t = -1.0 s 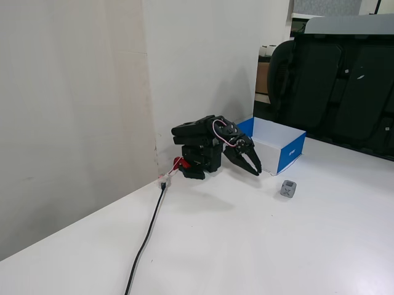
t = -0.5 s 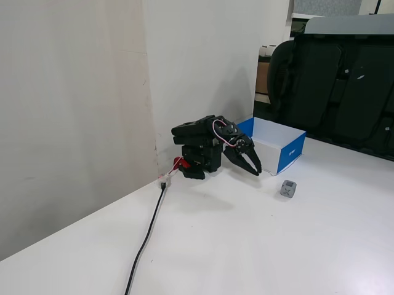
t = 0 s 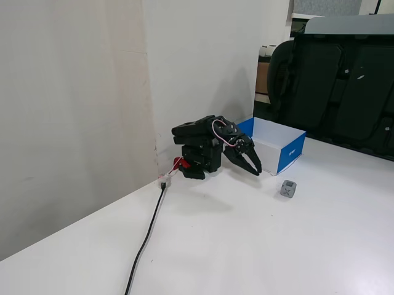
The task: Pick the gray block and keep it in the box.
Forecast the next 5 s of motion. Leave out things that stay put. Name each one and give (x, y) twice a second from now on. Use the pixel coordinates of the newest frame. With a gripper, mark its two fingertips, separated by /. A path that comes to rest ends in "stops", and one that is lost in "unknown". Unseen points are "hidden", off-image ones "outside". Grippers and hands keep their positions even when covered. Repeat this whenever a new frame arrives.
gray block: (288, 189) (288, 189) (288, 189) (288, 189) (286, 180) (277, 147) (265, 109) (269, 128) (273, 147) stops
gripper: (258, 175)/(260, 172) (269, 154)/(272, 150) (273, 169)/(289, 163) (282, 186)/(306, 185) (278, 179)/(296, 180) (271, 149)/(285, 145) (263, 114)/(274, 103) (274, 129)/(280, 121) (285, 143)/(287, 140) (280, 161)/(282, 157) (272, 164)/(274, 161)

